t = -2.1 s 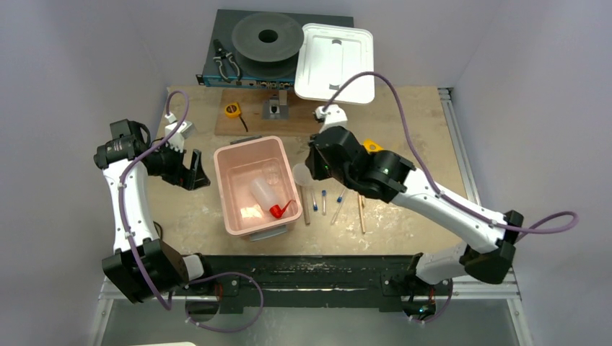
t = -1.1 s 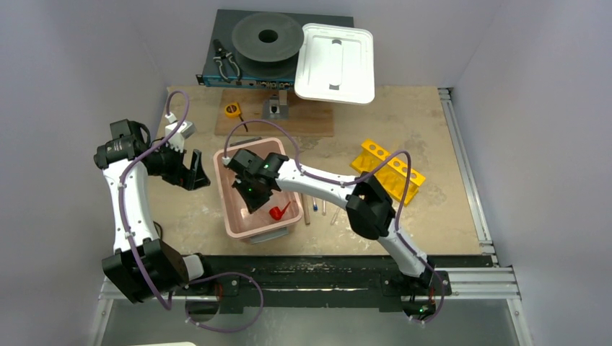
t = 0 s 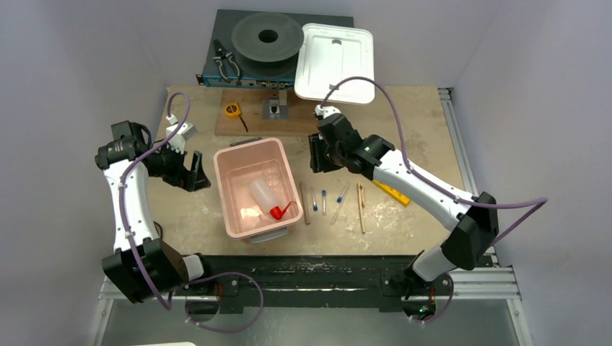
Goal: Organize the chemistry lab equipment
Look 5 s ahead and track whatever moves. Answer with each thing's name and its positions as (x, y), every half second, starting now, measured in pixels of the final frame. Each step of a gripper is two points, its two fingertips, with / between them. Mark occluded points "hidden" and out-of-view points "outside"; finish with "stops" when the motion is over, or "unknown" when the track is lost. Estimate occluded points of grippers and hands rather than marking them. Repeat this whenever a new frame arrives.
brownish rod: (305, 204) (305, 203) (306, 203) (284, 195) (247, 196) (246, 208) (249, 209) stops
robot's left gripper: (190, 173)/(210, 183) (190, 175)/(211, 185) (190, 175)/(210, 185) (189, 177)/(210, 186) (189, 176)/(209, 186) (189, 176)/(209, 186) (188, 181)/(209, 191) (186, 182)/(207, 194) (196, 179)/(216, 193) stops
robot's right gripper: (311, 166)/(321, 163) (304, 196)/(313, 193) (303, 200)/(305, 199) (291, 144)/(293, 143) (244, 194)/(246, 193) (239, 196)/(250, 191) (301, 151)/(311, 151) (327, 194)/(335, 193) (336, 198)/(344, 197) (338, 204)/(344, 204) (341, 206)/(343, 206)

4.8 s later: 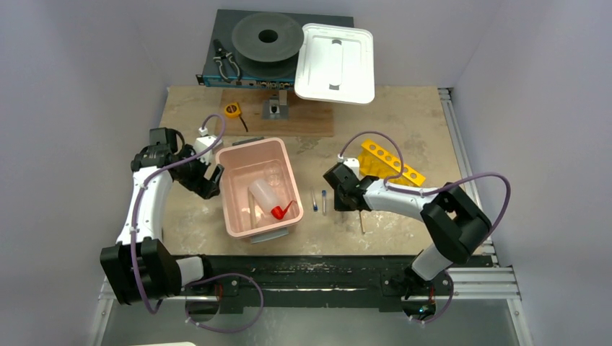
clear pipette: (341, 207) (345, 197) (298, 189) (271, 185) stops
blue-capped test tube: hidden (329, 196) (329, 196) (329, 196) (329, 195) (330, 195) (324, 195) (308, 195) (292, 195) (284, 195) (284, 195)
robot's right gripper: (340, 205)/(343, 205) (346, 193)/(347, 193) (269, 158)/(271, 158) (277, 166)/(289, 162) (329, 185)/(339, 183) (327, 192)/(336, 190) (331, 190)/(333, 190) (292, 149)/(294, 148) (271, 185)/(281, 181) (314, 168)/(322, 167) (322, 198)/(334, 196)

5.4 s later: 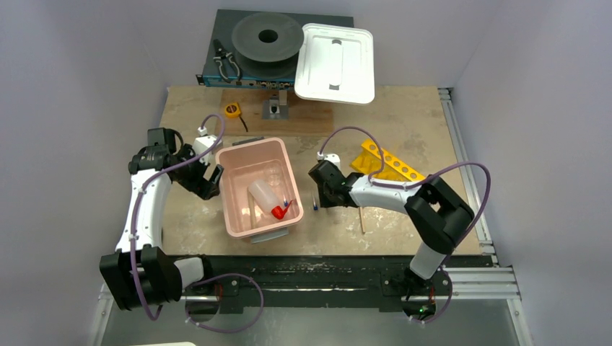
blue-capped test tube: (323, 202) (293, 183) (270, 169) (275, 176) (281, 183) (285, 188) stops
blue-capped test tube: (315, 200) (315, 200) (315, 200) (315, 200) (315, 200) (315, 200) hidden hidden (277, 185) (277, 182) (277, 180)
robot's right gripper: (324, 201)/(327, 201) (326, 186)/(329, 186) (262, 178)/(265, 176) (265, 179)/(276, 174) (316, 187)/(328, 184) (312, 200)/(322, 198) (317, 199)/(318, 198) (291, 160)/(293, 160) (272, 187)/(280, 184) (327, 175)/(342, 174) (347, 206)/(368, 205)

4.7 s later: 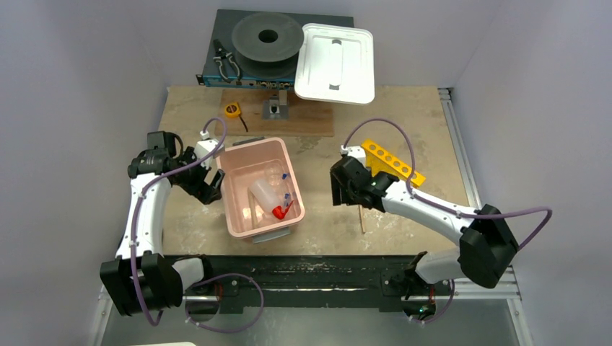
clear plastic funnel: (251, 215) (251, 215) (251, 215) (251, 215) (251, 215) (251, 215) (251, 215) (251, 215) (251, 215) (254, 215) (268, 215)
wooden test tube clamp: (361, 207) (361, 207) (355, 205) (293, 143) (260, 192) (256, 206) (256, 206) (256, 206) (256, 205) (257, 205) (264, 204)
robot's left gripper: (202, 180)/(221, 196) (202, 180)/(221, 197) (202, 181)/(220, 198) (198, 178)/(218, 195) (193, 176)/(214, 191) (195, 171)/(216, 186) (199, 170)/(220, 186) (205, 148)/(226, 164) (211, 138)/(229, 154) (214, 148)/(226, 161) (218, 163)/(230, 180)
robot's right gripper: (338, 196)/(358, 194) (348, 206)/(365, 205) (352, 201)/(353, 201) (286, 148)/(288, 148) (257, 190)/(260, 189) (264, 180)/(280, 175) (291, 226)/(309, 221) (295, 220)/(310, 217) (292, 214)/(306, 212) (300, 207)/(307, 207) (315, 185)/(322, 185)

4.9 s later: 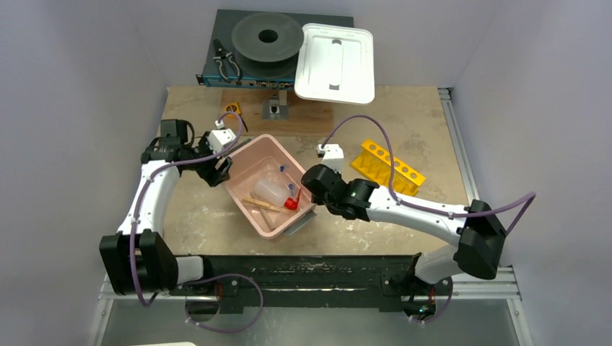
clear plastic funnel: (268, 216) (273, 209) (290, 203) stops
brownish rod: (263, 213) (264, 209) (275, 204) stops
clear pipette: (274, 177) (262, 174) stops
blue-capped test tube: (288, 186) (276, 179) stops
blue-capped test tube: (286, 180) (273, 173) (268, 173) stops
blue-capped test tube: (276, 174) (261, 170) (251, 178) stops
robot's left gripper: (218, 161)/(229, 177) (223, 175)/(233, 196) (228, 197)/(237, 221) (223, 178)/(239, 200) (210, 163)/(233, 181) (209, 164)/(233, 182) (208, 173)/(231, 191) (207, 164)/(231, 184) (209, 153)/(231, 176) (208, 162)/(230, 186) (208, 165)/(230, 189)
robot's right gripper: (316, 188)/(323, 187) (309, 168)/(317, 167) (313, 157)/(326, 155) (314, 137)/(334, 135) (349, 78)/(376, 86) (358, 95)/(381, 107) (355, 88)/(364, 94) (373, 79)/(375, 80) (364, 93)/(374, 94) (345, 96)/(362, 109) (345, 83)/(353, 99)

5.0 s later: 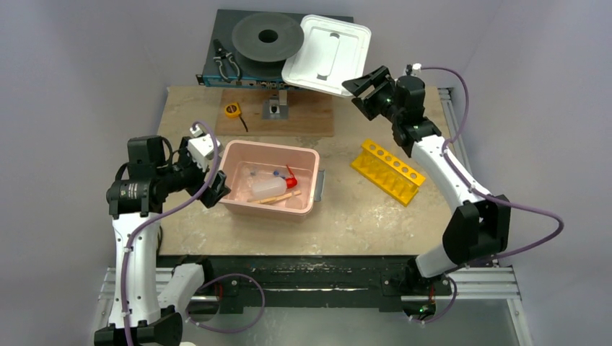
white bin lid: (327, 55) (329, 49) (364, 46) (316, 70) (294, 96) (282, 124) (277, 147) (272, 165) (270, 178) stops
robot's left gripper: (208, 165)/(230, 189) (207, 165)/(229, 189) (207, 167)/(229, 191) (205, 150)/(230, 172) (194, 118)/(222, 124) (204, 115)/(216, 101) (197, 137)/(215, 125) (180, 155)/(208, 150) (172, 159)/(202, 158) (182, 159)/(212, 161) (196, 154)/(224, 162)
robot's right gripper: (345, 83)/(353, 99) (348, 81)/(349, 83) (379, 81)/(382, 83) (350, 111)/(355, 110) (332, 133)/(337, 130) (311, 161)/(315, 157) (303, 175)/(305, 171) (291, 204)/(291, 200) (291, 220)/(293, 207) (284, 225)/(292, 203) (315, 170)/(334, 165)

